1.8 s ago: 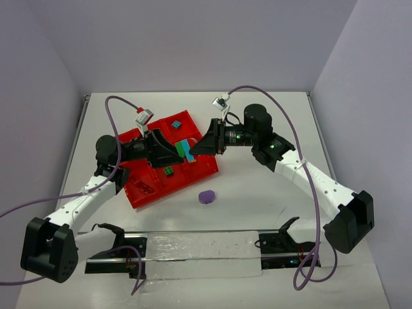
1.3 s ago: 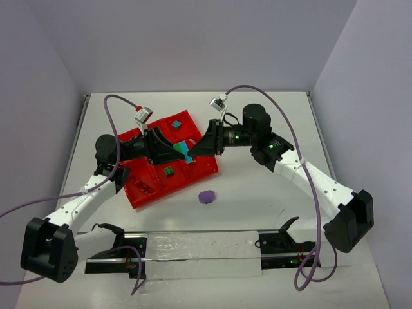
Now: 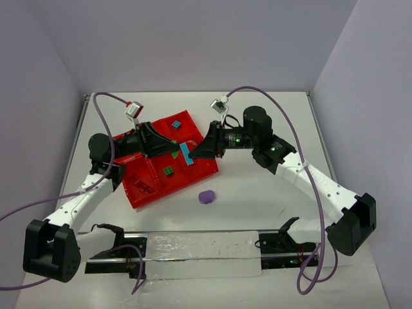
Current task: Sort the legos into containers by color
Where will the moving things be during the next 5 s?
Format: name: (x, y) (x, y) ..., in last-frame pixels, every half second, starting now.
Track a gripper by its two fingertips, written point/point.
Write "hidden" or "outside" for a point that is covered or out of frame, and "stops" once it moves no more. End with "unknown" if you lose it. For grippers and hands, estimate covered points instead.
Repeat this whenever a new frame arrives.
green lego brick: (174, 149) (168, 145) (163, 135) (166, 160) stops
long light blue lego brick: (187, 154) (191, 155) (204, 149) (210, 147) (209, 147) (200, 153) (192, 154) (186, 153) (180, 155) (178, 156) (179, 158)
red rounded lego brick: (193, 150) (198, 152) (210, 148) (216, 145) (215, 146) (206, 150) (198, 150) (192, 148) (187, 150) stops
robot's left gripper: (180, 145)/(179, 146) (173, 140)/(173, 141) (160, 137)/(165, 134) (164, 159)/(170, 156) (158, 153)/(176, 144) (172, 134)/(180, 134) (176, 141)/(176, 148) (177, 143)/(174, 151) (178, 144)/(176, 151) (178, 146)/(177, 149) (179, 148)/(178, 150)
robot's right gripper: (189, 154)/(191, 152) (193, 155)/(197, 154) (208, 148)/(215, 148) (211, 147)/(218, 147) (210, 149)/(217, 148) (199, 154)/(204, 152) (195, 153)/(196, 150) (188, 153)/(189, 150) (181, 157)/(182, 154) (180, 157)/(181, 154) (182, 157)/(185, 154)

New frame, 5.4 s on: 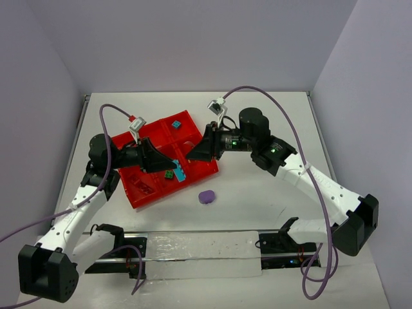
long light blue lego brick: (178, 171) (170, 160) (164, 151) (157, 139) (162, 116) (174, 114) (173, 127) stops
red rounded lego brick: (191, 150) (197, 149) (200, 148) (203, 146) (204, 142) (203, 142) (203, 142) hidden (140, 173) (139, 179) (137, 181)
robot's left gripper: (176, 163)/(176, 164) (166, 153)/(168, 153) (157, 149)/(160, 147) (149, 138)/(154, 136) (158, 113)/(163, 109) (168, 111)/(174, 108) (166, 115)/(181, 107) (144, 101)/(163, 92) (111, 107)/(131, 95) (107, 113)/(128, 101) (107, 117)/(128, 104)
robot's right gripper: (186, 155)/(189, 152) (191, 153)/(196, 151) (195, 153)/(201, 151) (197, 151)/(203, 150) (199, 146)/(206, 144) (199, 146)/(206, 145) (199, 146)/(206, 145) (187, 154)/(195, 152) (144, 172)/(151, 168) (127, 175)/(143, 168) (160, 159)/(179, 152)

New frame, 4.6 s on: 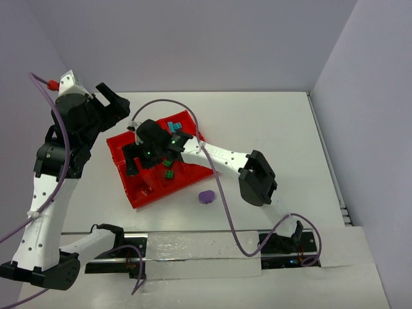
robot's left gripper: (106, 113)/(127, 101) (108, 119)/(129, 106) (111, 122)/(132, 111) (115, 123)/(136, 112) (133, 127)/(153, 121) (188, 175)/(204, 181) (205, 194)/(217, 205) (202, 187)/(217, 201) (202, 190)/(214, 202) (204, 192)/(211, 200) (195, 147)/(205, 152)
robot's right gripper: (127, 175)/(143, 167) (178, 149)/(198, 144) (231, 135)/(254, 137) (228, 151)/(249, 150) (204, 187)/(223, 178) (244, 158)/(263, 165) stops

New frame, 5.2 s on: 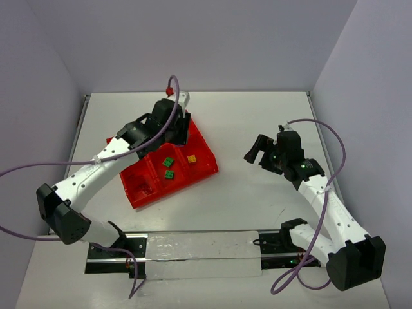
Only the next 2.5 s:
robot's left gripper: (178, 133)/(189, 136) (149, 126)/(160, 124) (150, 129)/(160, 127) (148, 130)/(158, 128) (140, 129)/(160, 124) (128, 124)/(150, 119)

